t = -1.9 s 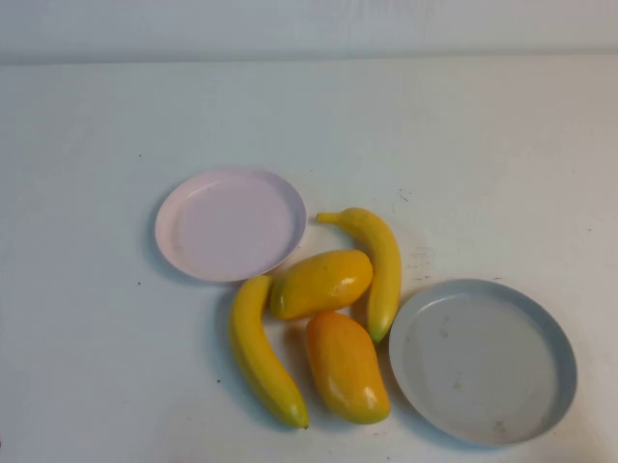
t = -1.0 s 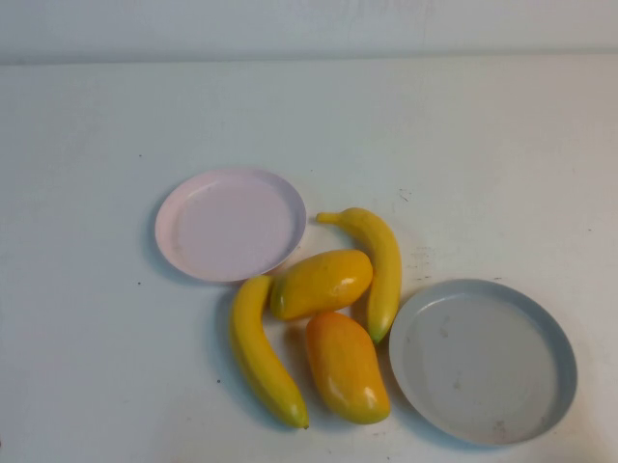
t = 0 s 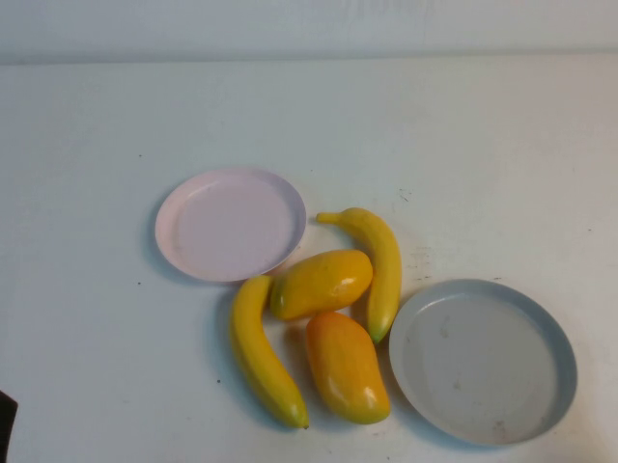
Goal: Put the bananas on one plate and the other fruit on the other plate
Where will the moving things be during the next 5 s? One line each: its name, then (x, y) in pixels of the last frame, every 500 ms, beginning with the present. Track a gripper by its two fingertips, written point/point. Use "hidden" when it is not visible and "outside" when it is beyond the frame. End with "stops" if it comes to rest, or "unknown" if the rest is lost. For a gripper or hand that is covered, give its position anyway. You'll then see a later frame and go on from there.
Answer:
orange-yellow mango: (347, 367) (347, 367) (347, 367) (347, 367) (347, 367) (347, 367) (347, 367) (341, 370) (334, 374) (313, 290) (201, 206)
robot's left gripper: outside (25, 375)/(25, 375) (74, 334)/(74, 334) (203, 314)/(203, 314) (359, 343)/(359, 343) (319, 338)/(387, 363) (316, 342)/(384, 363) (310, 353)/(376, 373) (313, 360)/(367, 379) (292, 253)/(345, 271) (183, 196)/(228, 210)

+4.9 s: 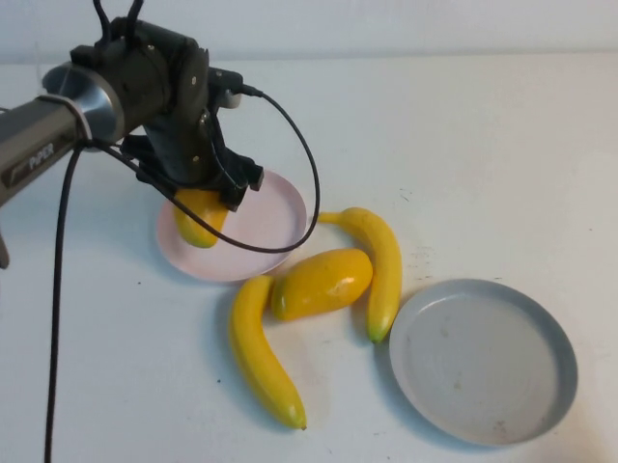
orange-yellow mango: (204, 204) (192, 217) (186, 212) stops
yellow mango: (322, 284) (322, 284) (322, 284) (322, 284) (321, 283) (317, 282) (314, 281) (321, 279) (283, 241) (248, 217) (240, 220)
robot's left gripper: (185, 190)/(232, 202) (176, 197)/(228, 216) (264, 155)/(307, 189) (357, 185)/(392, 231) (306, 221)/(335, 273) (322, 230)/(343, 282) (316, 241)/(335, 290) (324, 254)/(342, 295) (301, 195)/(334, 227) (223, 198)/(262, 220) (215, 175)/(266, 198)

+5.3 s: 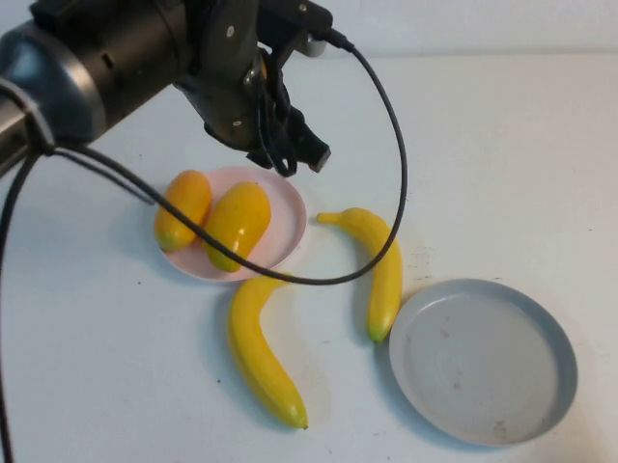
robot's left gripper: (256, 141)/(272, 150) (200, 203)/(200, 203) (169, 277)/(170, 277) (100, 249)/(101, 249) outside outside (1, 448)/(2, 448) stops

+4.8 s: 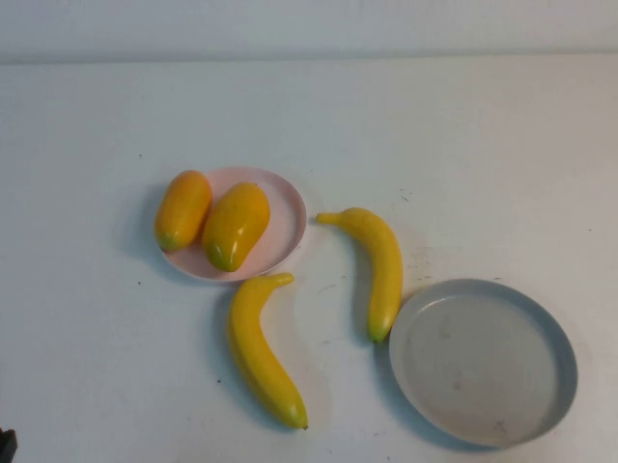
yellow banana: (378, 264) (378, 264) (378, 264) (378, 264) (378, 264) (380, 231) (479, 279) (536, 345) (523, 357) stops
robot's right gripper: outside outside (447, 279)/(451, 278) (368, 244)/(407, 235) (366, 259)/(403, 252) (364, 246)/(390, 242) (478, 228)/(514, 226) (535, 341)/(571, 341) (515, 345)/(559, 346) (397, 308)/(442, 300) (262, 348)/(301, 329)

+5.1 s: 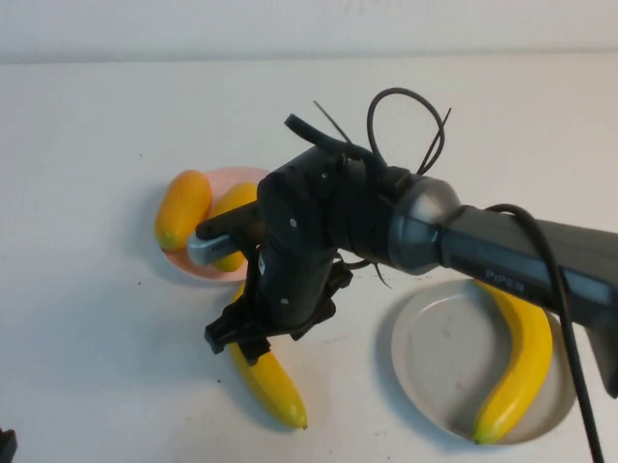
yellow banana: (260, 350) (263, 351) (266, 351) (328, 351) (390, 352) (440, 352) stops
robot's right gripper: (252, 352)/(290, 332) (243, 372)/(281, 351) (248, 370)/(277, 355) (338, 337)/(371, 328) (427, 352)/(463, 351) (418, 344)/(463, 344) (548, 397)/(549, 397) (600, 425)/(601, 425) outside outside outside

